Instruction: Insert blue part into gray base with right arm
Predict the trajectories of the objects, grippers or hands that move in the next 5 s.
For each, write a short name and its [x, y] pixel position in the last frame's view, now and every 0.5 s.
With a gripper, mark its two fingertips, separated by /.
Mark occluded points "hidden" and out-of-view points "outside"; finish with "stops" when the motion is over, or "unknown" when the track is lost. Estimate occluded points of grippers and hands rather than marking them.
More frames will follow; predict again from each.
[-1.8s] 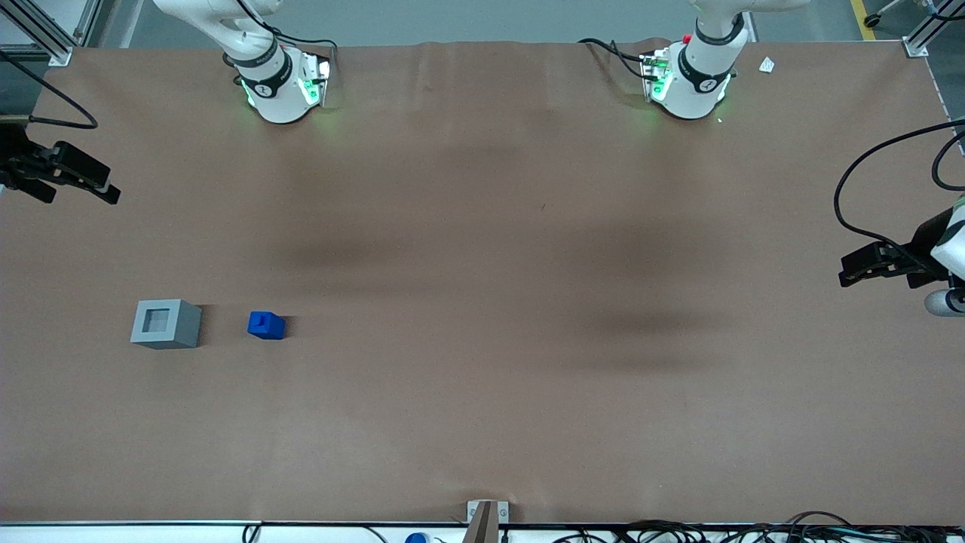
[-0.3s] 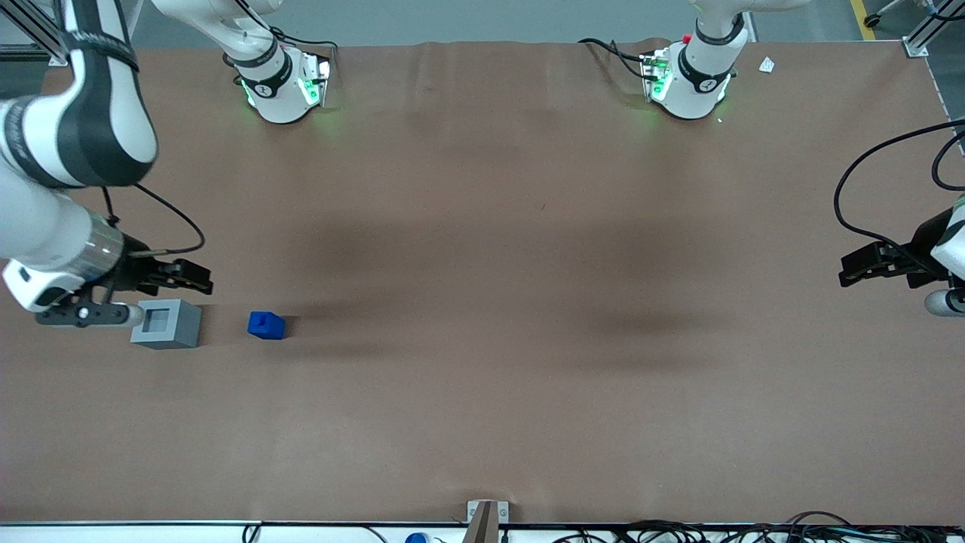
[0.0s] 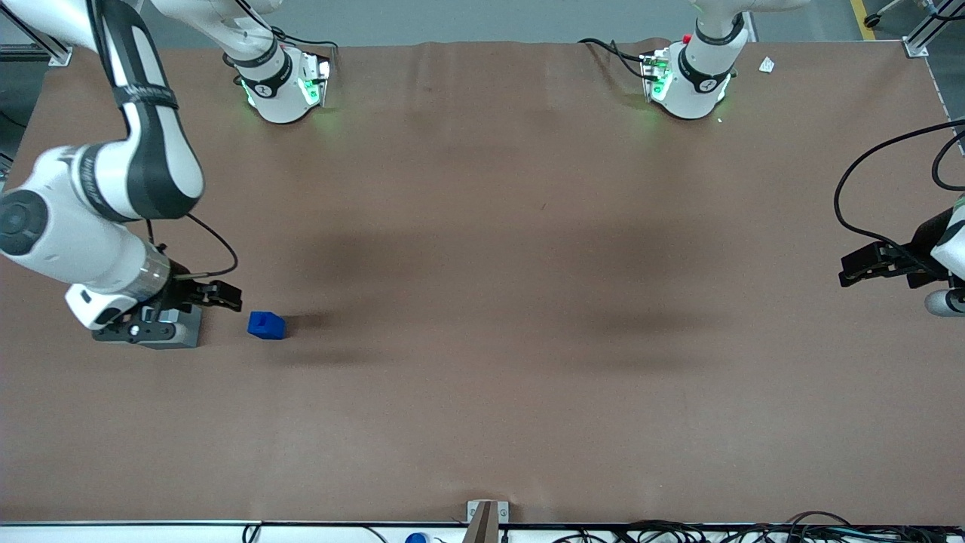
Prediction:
blue part: [267, 324] [267, 324] [267, 324] [267, 324] [267, 324] [232, 320] [195, 316] [143, 307] [118, 308] [120, 311] [127, 313]
gripper: [190, 307]/[236, 305] [232, 319]/[274, 317] [238, 322]/[278, 321] [244, 323]/[281, 322] [249, 324]/[271, 323] [248, 325]/[270, 324] [186, 317]/[210, 318] [122, 302]/[148, 304] [95, 304]/[121, 305] [99, 307]/[124, 307] [109, 309]/[134, 309]

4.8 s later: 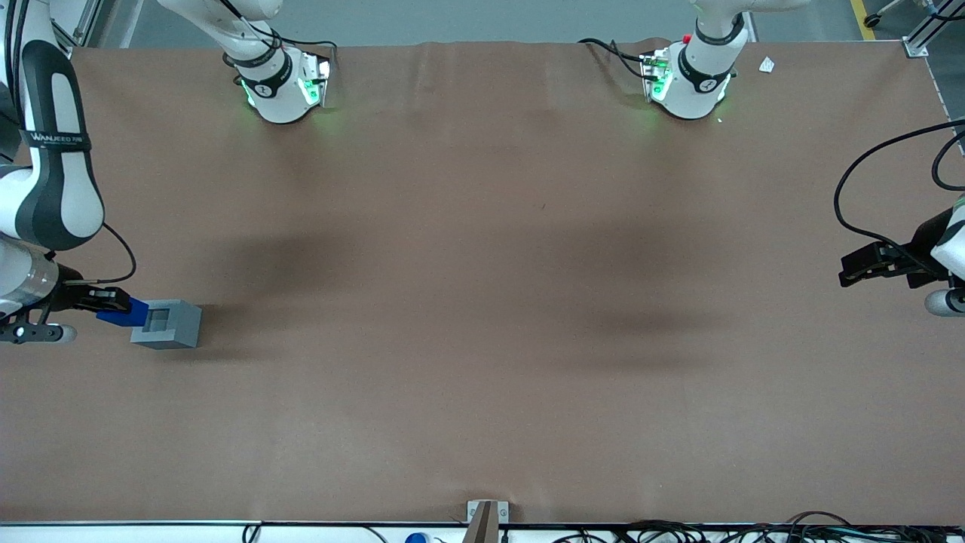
blue part: [124, 312] [131, 314] [139, 315] [143, 315] stops
gripper: [103, 308]/[128, 308] [115, 312]/[139, 311] [118, 312]/[142, 311] [121, 311]/[143, 311] stops

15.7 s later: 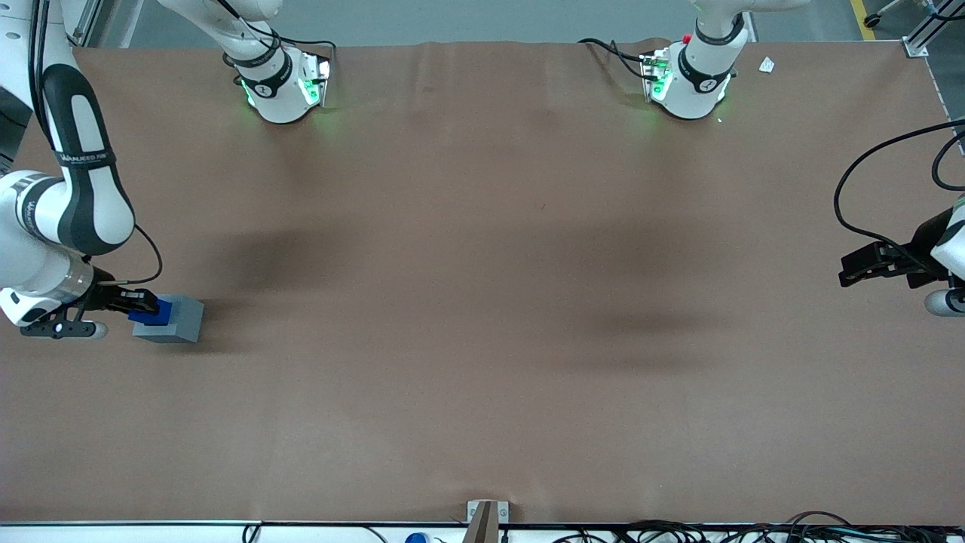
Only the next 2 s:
gripper: [133, 310]/[156, 310] [117, 313]/[159, 312] [81, 303]/[130, 301] [111, 257]/[167, 254] [100, 191]/[157, 187]

